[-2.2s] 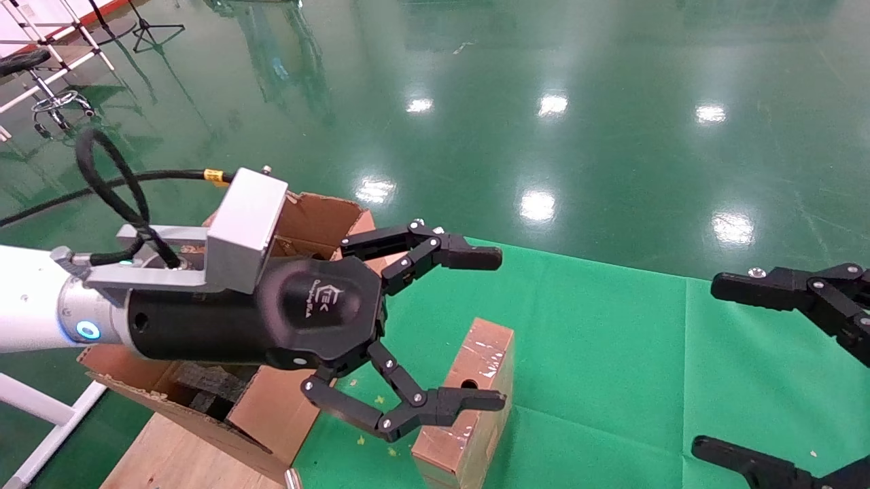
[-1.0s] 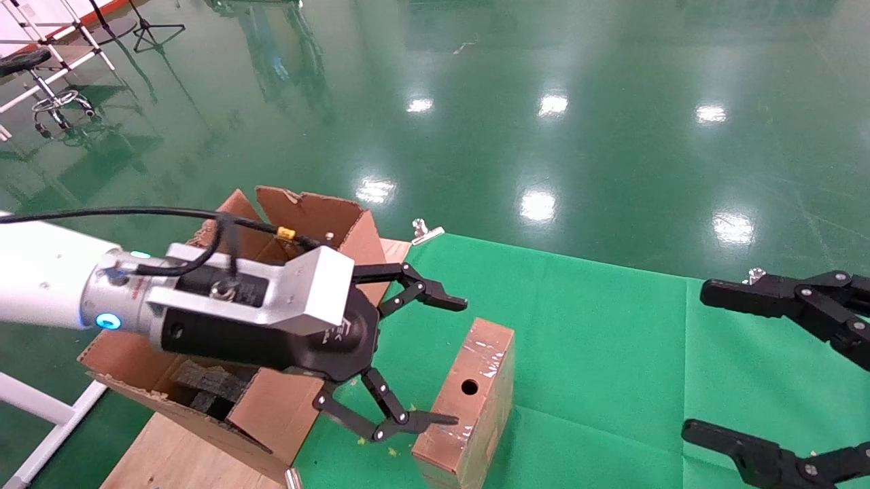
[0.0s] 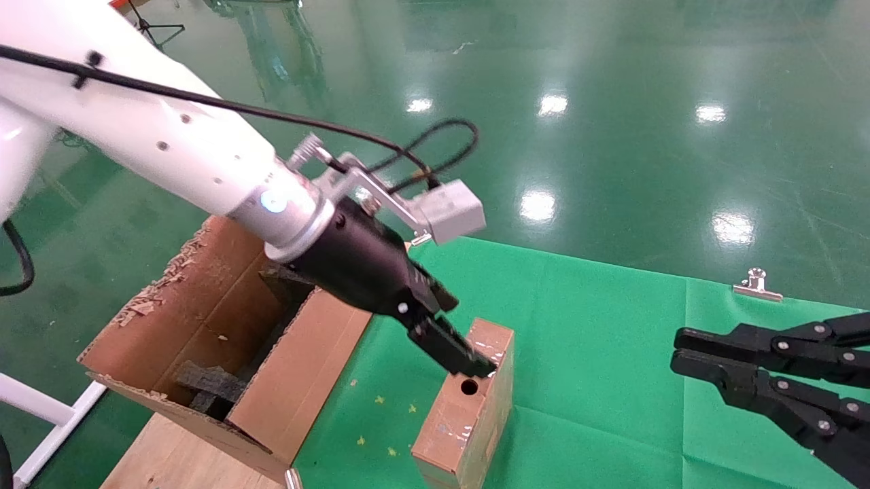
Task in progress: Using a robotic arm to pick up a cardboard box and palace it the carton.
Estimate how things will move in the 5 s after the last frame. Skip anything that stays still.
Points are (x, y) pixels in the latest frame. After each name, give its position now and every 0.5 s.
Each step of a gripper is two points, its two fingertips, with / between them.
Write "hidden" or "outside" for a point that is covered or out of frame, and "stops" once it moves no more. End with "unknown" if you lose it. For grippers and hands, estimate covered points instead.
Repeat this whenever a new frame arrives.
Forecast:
small taped cardboard box: (466, 412) (470, 413) (467, 411) (467, 410) (430, 347) (364, 241) (300, 169) (245, 233) (189, 296) (207, 319) (211, 329)
robot's left gripper: (482, 380)/(459, 322) (488, 423)/(464, 362) (503, 423)/(480, 363) (504, 419)/(481, 361) (502, 411)/(485, 368) (460, 281)/(451, 260) (273, 179)/(261, 161) (189, 262)/(177, 249) (194, 271)/(182, 260) (214, 309)/(204, 300) (218, 323)/(206, 314)
robot's right gripper: (790, 417)/(793, 390) (790, 407)/(791, 399) (790, 407)/(791, 399) (790, 412)/(792, 394) (795, 444)/(804, 369) (815, 488)/(829, 347) outside/(842, 340) stops

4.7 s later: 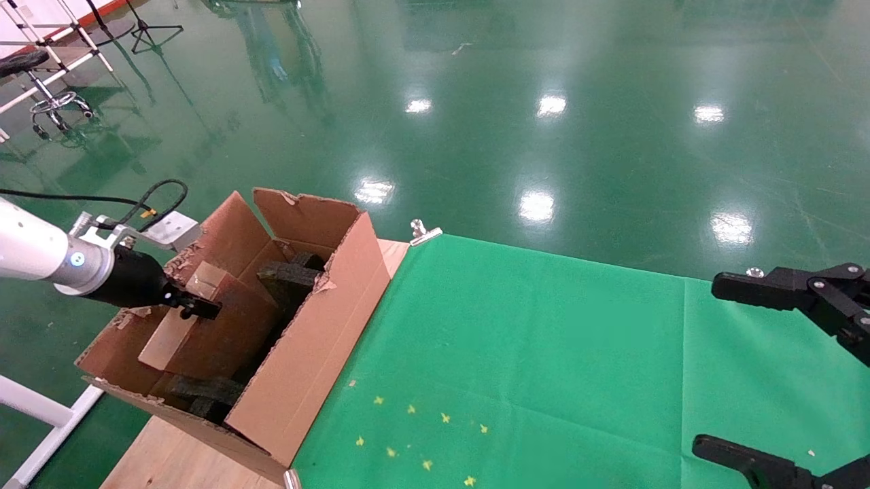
small taped cardboard box: (211, 329) (212, 329) (217, 321) (250, 348) stops
robot's left gripper: (217, 319)/(206, 311) (218, 325)/(205, 315) (220, 327)/(198, 310) (227, 302)/(198, 276) (273, 271)/(248, 237) (338, 281)/(319, 242) (408, 303)/(395, 253) (456, 332)/(449, 263) (479, 381)/(481, 277) (476, 420)/(484, 290) (477, 412)/(484, 287)

